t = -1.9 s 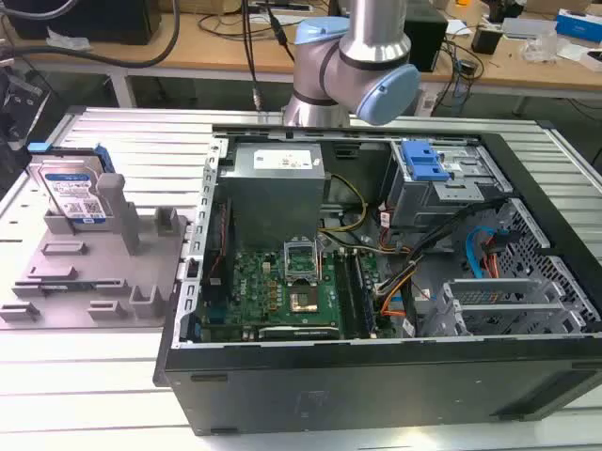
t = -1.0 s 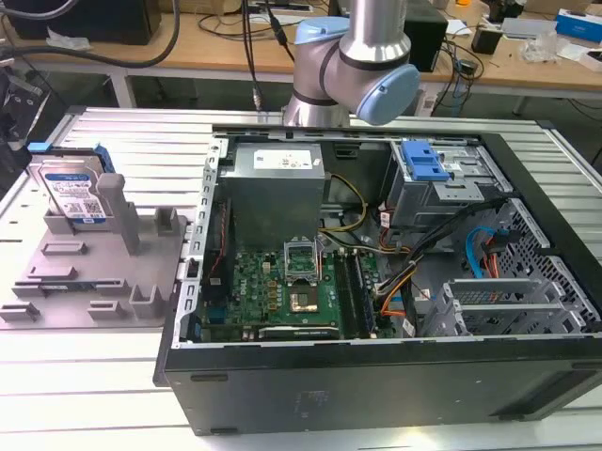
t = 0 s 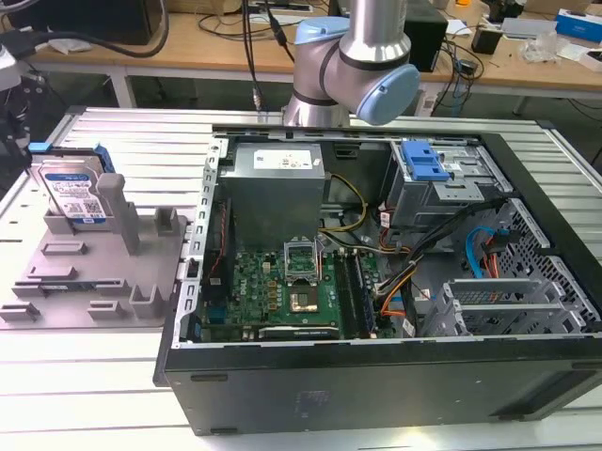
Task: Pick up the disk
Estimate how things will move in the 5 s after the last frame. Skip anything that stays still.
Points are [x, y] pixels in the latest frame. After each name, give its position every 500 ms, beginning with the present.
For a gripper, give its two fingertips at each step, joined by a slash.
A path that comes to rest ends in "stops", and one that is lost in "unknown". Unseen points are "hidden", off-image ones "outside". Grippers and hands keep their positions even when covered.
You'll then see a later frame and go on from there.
black robot gripper: [13, 171]/[28, 165] [17, 166]/[35, 162] [20, 163]/[38, 160] stops

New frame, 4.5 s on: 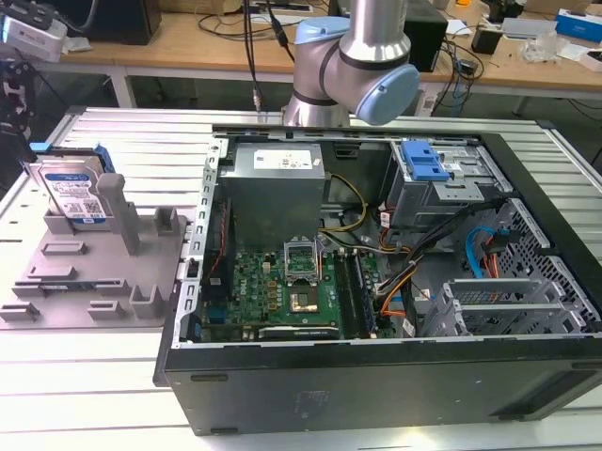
black robot gripper: [21, 169]/[34, 158] [22, 171]/[37, 156] [23, 172]/[40, 155] [25, 174]/[43, 153] [30, 165]/[49, 144] [33, 150]/[53, 131] [29, 139]/[51, 120] [23, 140]/[45, 121] [19, 141]/[41, 122] [19, 143]/[40, 124] [18, 146]/[40, 126]

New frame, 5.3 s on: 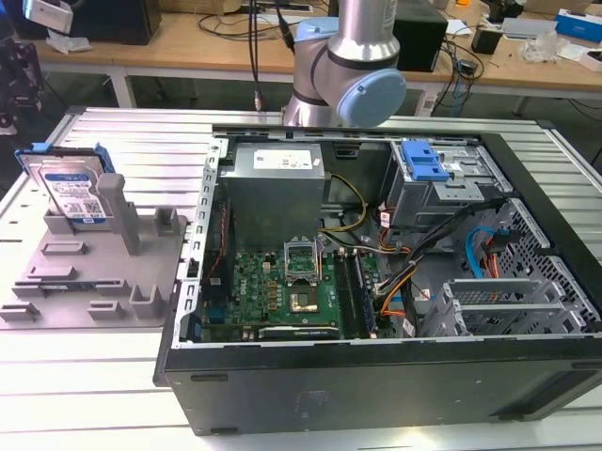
black robot gripper: [18, 148]/[39, 128] [21, 152]/[42, 132] [25, 155]/[45, 135] [29, 160]/[48, 140] [32, 164]/[50, 143] [34, 167]/[52, 146] [36, 170]/[53, 149] [37, 172]/[53, 152] [39, 176]/[55, 155] stops

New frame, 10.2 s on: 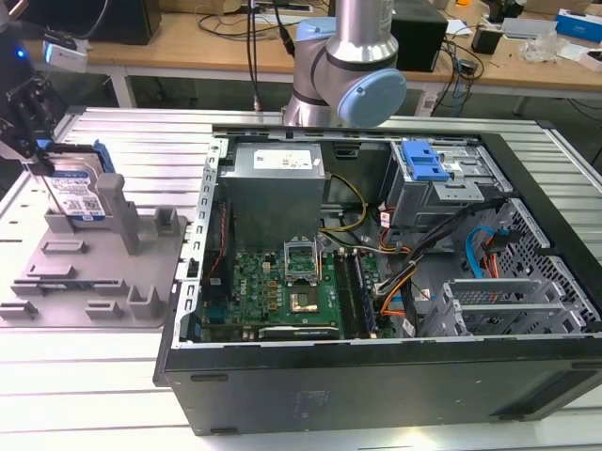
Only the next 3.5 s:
hard disk in blue caddy: [72, 185] [71, 181] [67, 172] [62, 162] [55, 145] [48, 128] [41, 109] [32, 87]
black robot gripper: [44, 176]/[52, 163] [42, 171]/[49, 159] [36, 161]/[44, 148] [30, 148]/[38, 136] [20, 129]/[28, 117] [9, 109]/[18, 97] [2, 87]/[9, 75] [0, 61]/[2, 49]

